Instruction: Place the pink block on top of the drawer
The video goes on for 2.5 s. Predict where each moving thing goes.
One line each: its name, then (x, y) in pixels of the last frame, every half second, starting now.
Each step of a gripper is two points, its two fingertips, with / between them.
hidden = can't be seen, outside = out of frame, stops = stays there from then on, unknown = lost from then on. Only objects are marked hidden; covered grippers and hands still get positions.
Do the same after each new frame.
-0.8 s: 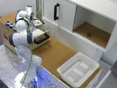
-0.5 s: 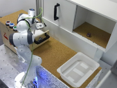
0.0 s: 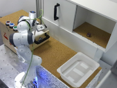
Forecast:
gripper: (35, 32)/(30, 34) (35, 33)/(30, 35) (33, 33)/(31, 34) (29, 24)/(27, 25) (24, 19)/(22, 20) (23, 19)/(21, 20)

